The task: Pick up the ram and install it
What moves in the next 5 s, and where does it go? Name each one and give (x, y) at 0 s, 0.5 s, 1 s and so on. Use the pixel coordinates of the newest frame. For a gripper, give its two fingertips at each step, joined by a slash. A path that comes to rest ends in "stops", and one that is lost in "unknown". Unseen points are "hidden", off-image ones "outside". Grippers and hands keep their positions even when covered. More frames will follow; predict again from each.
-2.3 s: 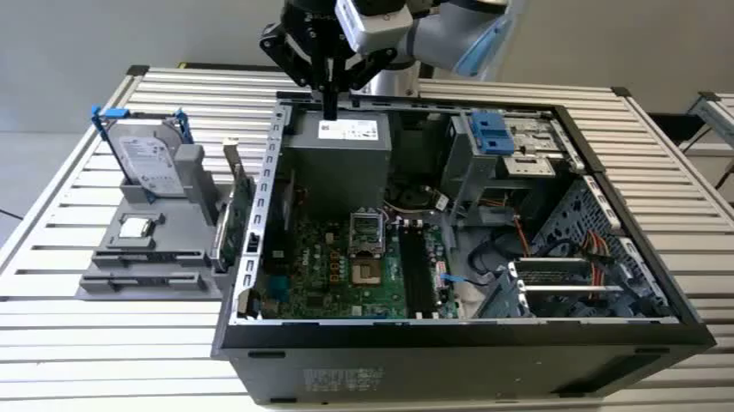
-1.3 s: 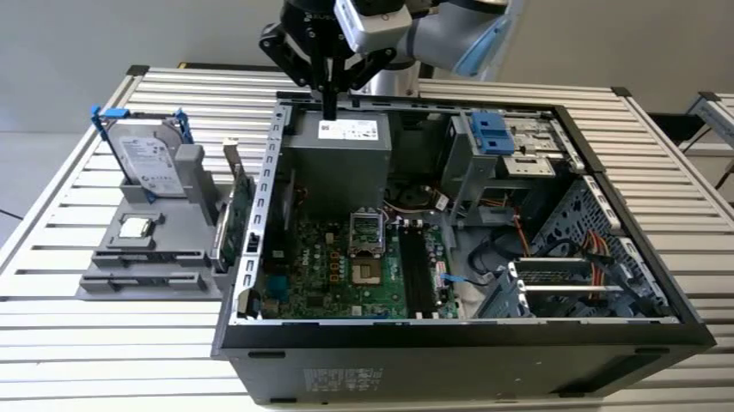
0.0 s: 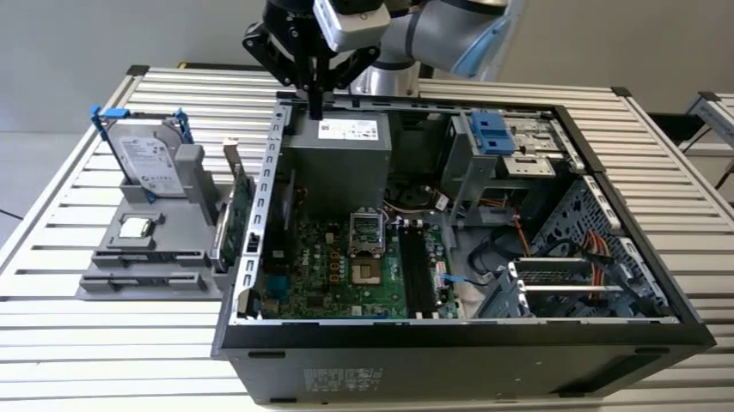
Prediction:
gripper: (319, 115)/(319, 115) (313, 115)/(313, 115) (309, 115)/(309, 115) (306, 115)/(306, 115) (303, 114)/(303, 114) (300, 114)/(300, 114) (298, 114)/(298, 114) (296, 114)/(296, 114) (293, 114)/(293, 114) stops

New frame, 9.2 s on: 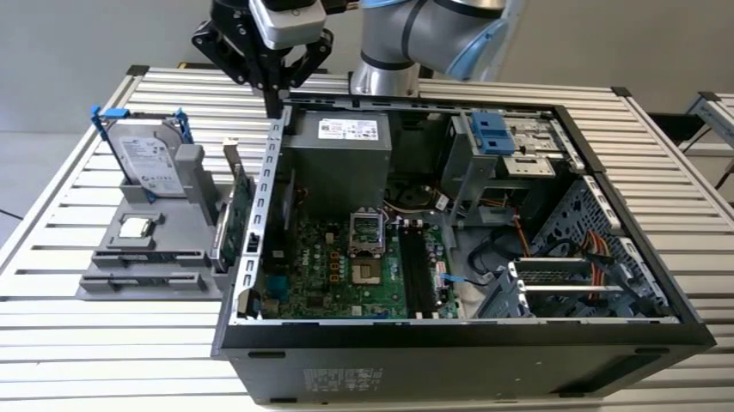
gripper: (278, 114)/(278, 114) (276, 114)/(276, 114) (275, 114)/(275, 114) (274, 113)/(274, 113) (273, 113)/(273, 113) (266, 113)/(266, 113) (260, 113)/(260, 113) (255, 113)/(255, 113) (250, 113)/(250, 113) (245, 112)/(245, 112) (240, 112)/(240, 112)

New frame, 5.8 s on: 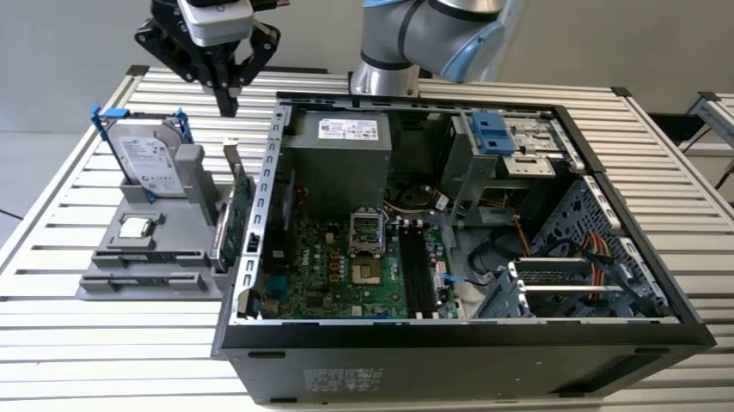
gripper: (232, 112)/(232, 112) (227, 112)/(227, 112) (222, 112)/(222, 112) (216, 111)/(216, 111) (212, 111)/(212, 111) (207, 111)/(207, 111) (202, 111)/(202, 111) (197, 111)/(197, 111) (193, 111)/(193, 111) (188, 111)/(188, 111) (184, 111)/(184, 111)

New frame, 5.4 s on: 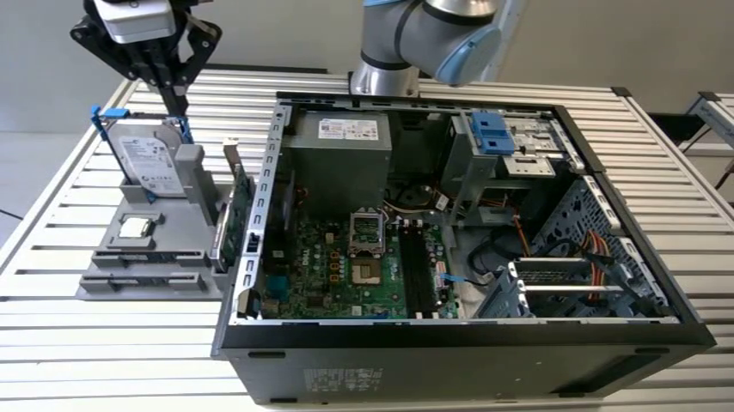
gripper: (181, 110)/(181, 110) (176, 110)/(176, 110) (172, 110)/(172, 110) (168, 110)/(168, 110) (164, 110)/(164, 110) (159, 110)/(159, 110) (155, 110)/(155, 110) (149, 110)/(149, 110) (144, 109)/(144, 109) (139, 109)/(139, 109) (133, 109)/(133, 109)

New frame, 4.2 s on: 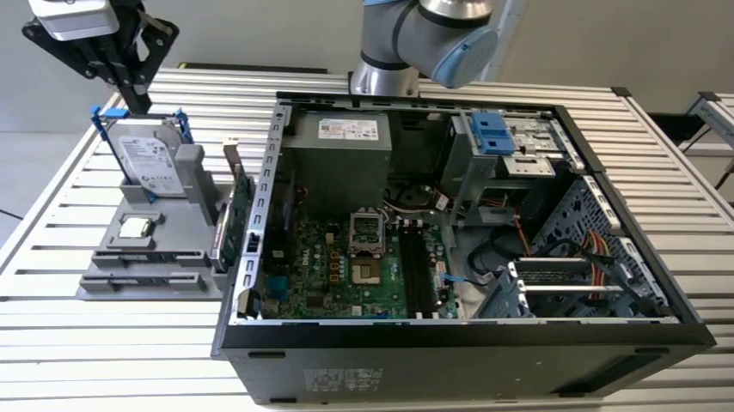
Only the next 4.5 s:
gripper: (142, 109)/(142, 109) (137, 109)/(137, 109) (131, 109)/(131, 109) (126, 109)/(126, 109) (121, 109)/(121, 109) (118, 108)/(118, 108) stops

